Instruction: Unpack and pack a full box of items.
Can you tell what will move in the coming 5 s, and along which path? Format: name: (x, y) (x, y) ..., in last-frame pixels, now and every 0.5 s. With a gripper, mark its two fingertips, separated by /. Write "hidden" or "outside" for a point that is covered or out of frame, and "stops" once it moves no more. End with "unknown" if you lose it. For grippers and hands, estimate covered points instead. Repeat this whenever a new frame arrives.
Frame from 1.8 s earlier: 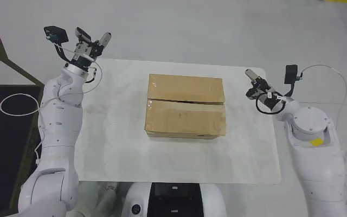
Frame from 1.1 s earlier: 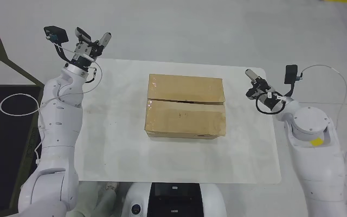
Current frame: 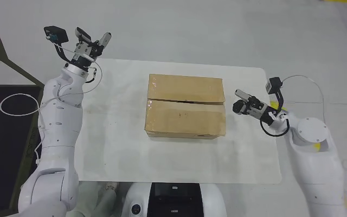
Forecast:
brown cardboard box: (185, 106) (185, 106) (185, 106) (186, 106) (186, 107) (185, 111) (185, 116) (185, 120) (185, 116) (185, 117) (185, 120)
robot's right gripper: (237, 90)/(234, 105) (228, 97)/(226, 109) (233, 98)/(226, 108) (238, 104)/(227, 111) (242, 117)/(228, 119) (237, 139)/(225, 135) (220, 155)/(221, 149) (210, 160)/(218, 155) (205, 158)/(216, 155) (206, 159)/(215, 154) (219, 138)/(218, 142)

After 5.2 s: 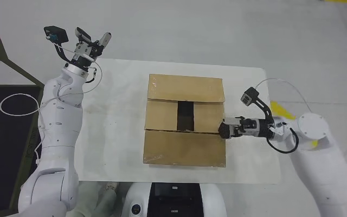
brown cardboard box: (185, 121) (185, 121) (185, 121) (185, 120) (185, 116) (185, 110) (185, 110) (185, 110) (185, 110) (185, 111) (185, 116)
robot's right gripper: (224, 120)/(219, 131) (225, 95)/(220, 112) (225, 86)/(218, 105) (227, 74)/(217, 93) (228, 56)/(217, 76) (225, 47)/(214, 68) (224, 47)/(214, 68) (224, 30)/(214, 55) (217, 31)/(210, 58) (213, 36)/(208, 64) (212, 42)/(209, 70)

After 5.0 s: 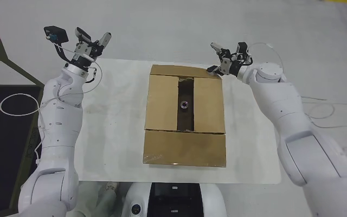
brown cardboard box: (185, 116) (185, 111) stops
robot's left gripper: (85, 28)/(111, 36) (85, 28)/(111, 36) (85, 28)/(111, 36) (85, 28)/(111, 36) (85, 28)/(111, 36) (85, 28)/(111, 36) (105, 37)/(123, 53) (114, 49)/(118, 50) (114, 52)/(115, 49) (120, 60)/(111, 50) (120, 60)/(111, 50)
robot's right gripper: (212, 42)/(209, 70) (217, 35)/(211, 64) (216, 30)/(206, 59) (197, 52)/(191, 79) (196, 67)/(189, 93) (197, 67)/(190, 93) (180, 93)/(184, 112) (181, 99)/(190, 108) (179, 101)/(190, 109) (169, 110)/(183, 117) (165, 106)/(175, 118)

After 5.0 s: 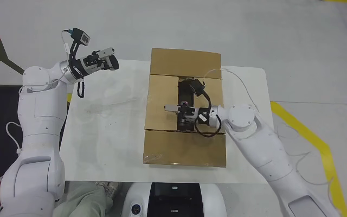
brown cardboard box: (185, 108) (185, 108) (183, 108) (179, 108) (177, 107) (179, 108) (180, 108) (178, 107) stops
robot's left gripper: (120, 60)/(111, 50) (120, 60)/(112, 50) (120, 60)/(111, 50) (113, 49)/(99, 38) (130, 65)/(118, 53) (129, 77)/(126, 65) (137, 86)/(138, 73) (136, 79)/(136, 66) (135, 69)/(134, 59) (151, 66)/(153, 58) (168, 69)/(176, 59)
robot's right gripper: (165, 106)/(175, 118) (158, 109)/(166, 115) (146, 111)/(149, 115) (129, 121)/(138, 122) (120, 126)/(133, 125) (140, 112)/(147, 116) (168, 103)/(172, 109) (184, 104)/(185, 110) (200, 108)/(197, 113) (209, 115)/(205, 120) (214, 116)/(206, 125)

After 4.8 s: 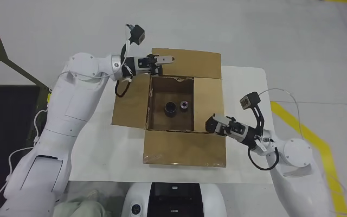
brown cardboard box: (176, 107) (176, 107) (176, 107) (176, 107) (176, 107) (176, 107) (176, 107) (178, 107) (182, 107) (184, 107) (185, 107)
robot's left gripper: (165, 68)/(172, 59) (168, 69)/(176, 59) (177, 76)/(189, 67) (191, 88)/(208, 79) (193, 94)/(211, 87) (200, 86)/(211, 76) (207, 87)/(213, 74) (199, 75)/(201, 63) (175, 63)/(174, 51) (145, 64)/(143, 56) (118, 55)/(106, 38)
robot's right gripper: (215, 115)/(206, 123) (214, 116)/(206, 125) (210, 127)/(202, 134) (203, 145)/(198, 149) (200, 145)/(196, 150) (193, 144)/(192, 151) (200, 122)/(197, 133) (214, 120)/(210, 124) (230, 107)/(228, 112) (241, 92)/(241, 104) (245, 85)/(248, 98)

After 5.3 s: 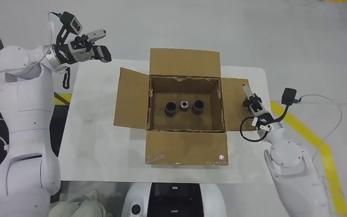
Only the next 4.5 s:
brown cardboard box: (184, 107) (180, 107) (172, 106) (174, 106) (177, 106) stops
robot's right gripper: (244, 84)/(248, 99) (227, 89)/(235, 103) (214, 94)/(223, 108) (215, 88)/(227, 100) (194, 86)/(214, 90) (174, 110)/(199, 104) (174, 111)/(199, 105) (178, 108)/(204, 97) (178, 115)/(201, 97) (182, 115)/(202, 99)

